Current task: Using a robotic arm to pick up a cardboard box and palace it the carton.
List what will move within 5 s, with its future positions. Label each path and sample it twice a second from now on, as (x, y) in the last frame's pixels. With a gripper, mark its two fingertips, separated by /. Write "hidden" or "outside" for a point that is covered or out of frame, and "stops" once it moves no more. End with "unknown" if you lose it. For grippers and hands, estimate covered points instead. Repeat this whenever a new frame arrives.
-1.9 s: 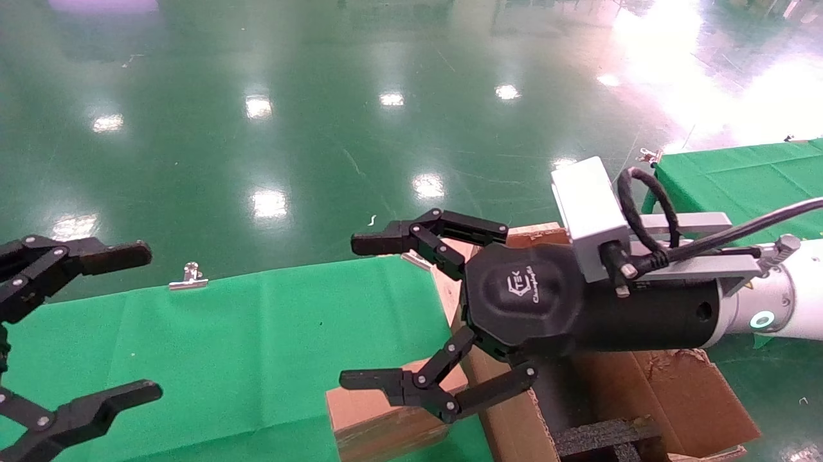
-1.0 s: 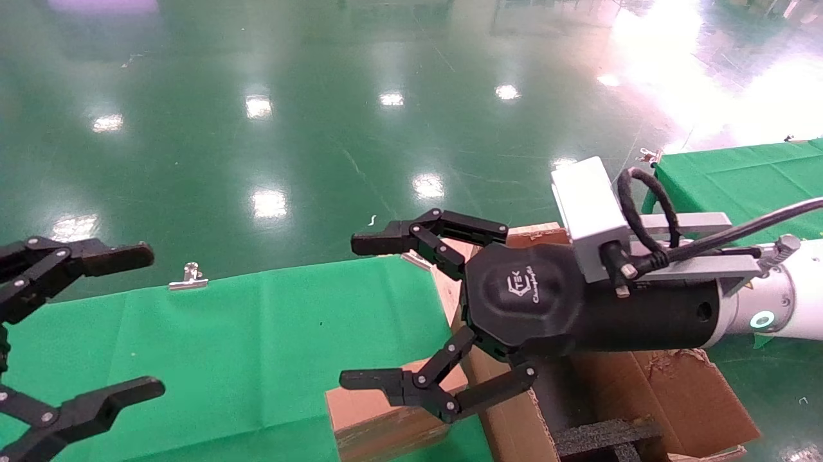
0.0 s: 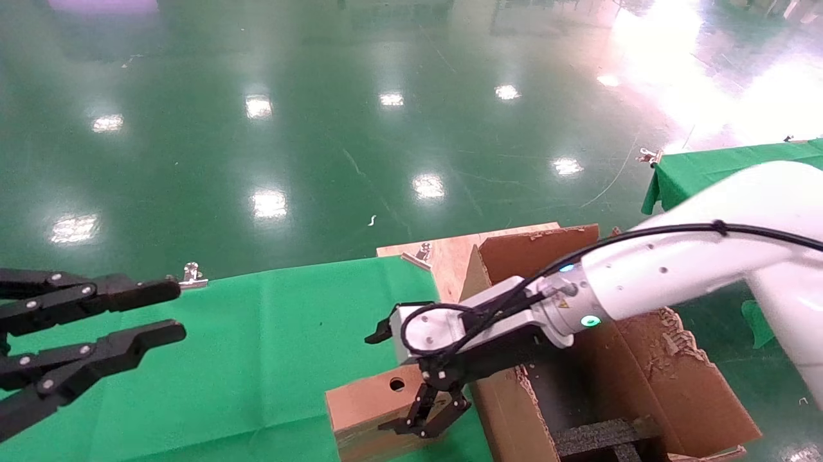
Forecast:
small brown cardboard box: (393, 409) (393, 409) (393, 409) (394, 410) (396, 411) (409, 354) (425, 283) (441, 212) (550, 234) (630, 267) (629, 282)
robot's left gripper: (83, 350)/(78, 306) (85, 332)/(84, 321) (85, 331)/(84, 322) (83, 346)/(80, 309) (71, 378)/(64, 288) (56, 400)/(49, 277) stops
robot's right gripper: (387, 423)/(373, 355) (415, 419)/(393, 359) (422, 424)/(397, 366) (417, 420)/(396, 371) (407, 409)/(396, 382) (385, 329)/(380, 314) (381, 222)/(378, 207) (450, 191)/(448, 176) (592, 207)/(593, 195) (645, 255)/(646, 244) (638, 260)/(640, 249)

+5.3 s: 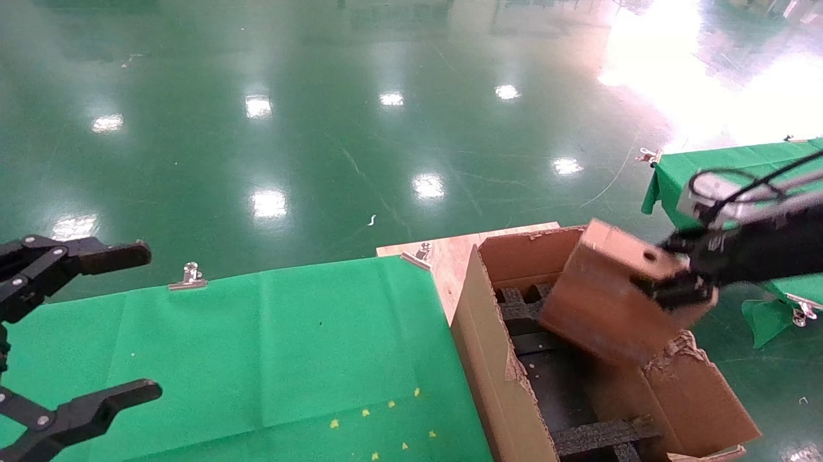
small brown cardboard box: (626, 294) (629, 304) (631, 314) (656, 324) (654, 325) (637, 334) (623, 345) (615, 354) (613, 360) (606, 365) (595, 372)
robot's right gripper: (638, 279)/(642, 270) (649, 293)/(654, 288) (655, 294)/(661, 290) (672, 300)/(679, 298) (662, 301)/(668, 300) (640, 312)/(647, 310) (623, 326)/(629, 324) (612, 344)/(618, 342) (609, 352)/(614, 350) (609, 352)/(620, 348) (599, 331)/(625, 322)

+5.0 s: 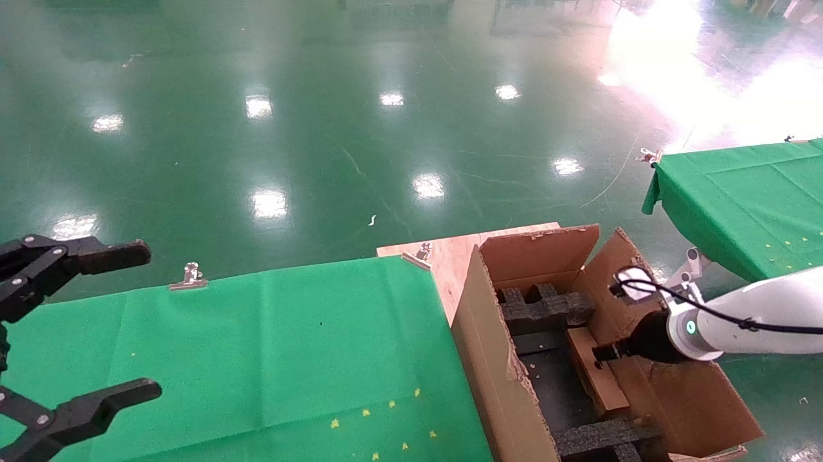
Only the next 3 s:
robot's right gripper: (599, 331)/(625, 322) (550, 242)/(588, 227) (517, 200)/(558, 181) (485, 228)/(523, 204) (425, 273)/(455, 238) (374, 316)/(395, 261) (344, 355)/(354, 267)

